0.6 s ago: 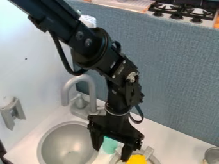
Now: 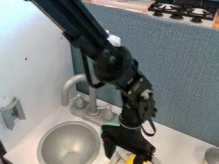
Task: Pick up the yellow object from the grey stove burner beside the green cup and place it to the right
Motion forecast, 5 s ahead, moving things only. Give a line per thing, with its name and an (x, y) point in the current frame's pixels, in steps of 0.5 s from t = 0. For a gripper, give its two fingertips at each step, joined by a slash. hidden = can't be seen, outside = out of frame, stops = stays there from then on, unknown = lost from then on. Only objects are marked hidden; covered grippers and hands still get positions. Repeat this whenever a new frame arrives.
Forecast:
yellow object: (136, 162) (136, 162) (136, 162) (136, 162) (133, 162) (143, 160) (158, 163) hidden hidden hidden hidden
black robot gripper: (109, 158)/(135, 163) (115, 160)/(141, 163) (121, 162)/(147, 163) (123, 163)/(148, 163) (122, 163)/(144, 163) (131, 160)/(155, 163) (148, 163)/(172, 163) outside outside outside outside

